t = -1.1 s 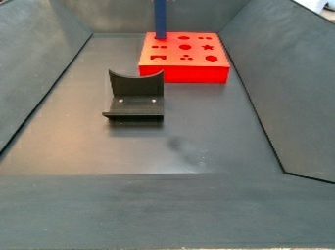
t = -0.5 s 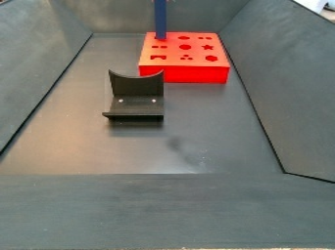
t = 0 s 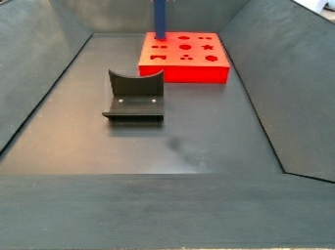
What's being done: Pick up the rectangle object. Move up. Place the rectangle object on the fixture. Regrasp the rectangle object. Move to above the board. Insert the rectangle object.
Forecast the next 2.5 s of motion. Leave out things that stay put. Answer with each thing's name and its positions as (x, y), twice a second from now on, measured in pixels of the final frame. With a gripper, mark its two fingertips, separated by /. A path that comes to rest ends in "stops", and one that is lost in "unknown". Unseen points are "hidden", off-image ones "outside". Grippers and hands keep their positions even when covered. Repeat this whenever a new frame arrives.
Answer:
gripper: outside outside outside outside (154, 3)/(166, 3) (155, 12)/(167, 11)

